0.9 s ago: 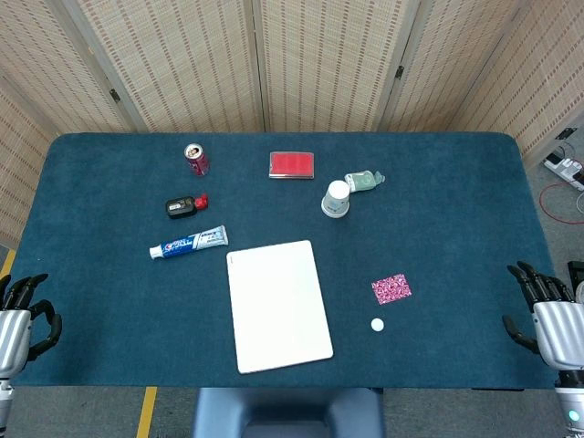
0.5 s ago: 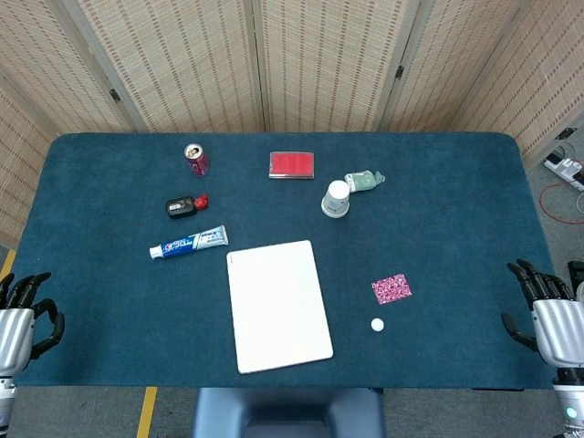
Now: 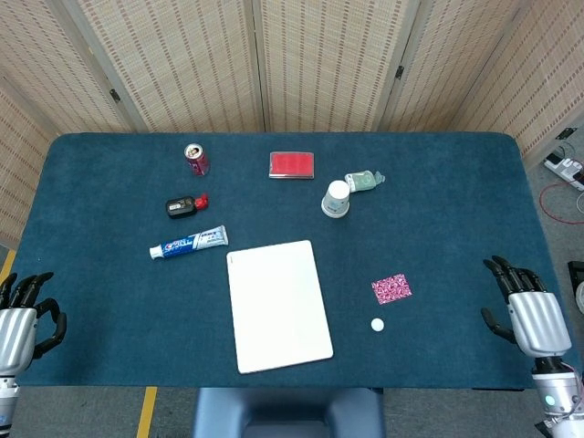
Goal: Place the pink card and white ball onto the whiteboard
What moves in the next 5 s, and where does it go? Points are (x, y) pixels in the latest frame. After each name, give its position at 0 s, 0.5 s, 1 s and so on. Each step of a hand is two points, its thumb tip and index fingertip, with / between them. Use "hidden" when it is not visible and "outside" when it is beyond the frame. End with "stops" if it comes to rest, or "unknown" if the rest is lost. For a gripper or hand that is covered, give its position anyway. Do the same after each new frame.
pink patterned card: (391, 288) (391, 288) (391, 288) (391, 288) (391, 288) (391, 288) (392, 290) (383, 287) (343, 291) (300, 299) (287, 302)
left robot hand: (62, 313)/(56, 317) (62, 315)/(56, 318) (61, 315)/(54, 318) (59, 315)/(53, 319) (57, 317)/(51, 320) (55, 318)/(49, 322) (55, 318)/(49, 322) (56, 319)/(50, 323) (55, 320)/(48, 324) (52, 322)/(45, 325) (56, 320)/(50, 324)
right robot hand: (484, 309)/(484, 261) (437, 305)/(427, 262) (416, 304)/(404, 268) (405, 303)/(392, 272) (401, 301)/(388, 273) (398, 300)/(387, 274) (399, 300)/(387, 275) (390, 298)/(378, 272) (352, 299)/(337, 275) (312, 306)/(289, 276) (331, 313)/(308, 284)

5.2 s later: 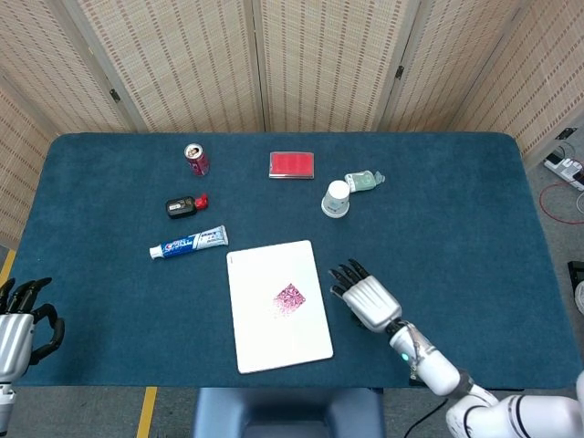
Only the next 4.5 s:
small white round piece: hidden (377, 325) (377, 325) (378, 326) (377, 326) (374, 323) (334, 311) (297, 305) (287, 302) (287, 302)
right robot hand: (352, 315)/(331, 290) (382, 327)/(367, 305) (382, 331)/(370, 314) (382, 331)/(372, 317) (381, 331)/(371, 317) (378, 328)/(368, 313) (339, 316)/(328, 301) (302, 310)/(289, 293) (294, 308)/(277, 288) (318, 295)/(298, 266)

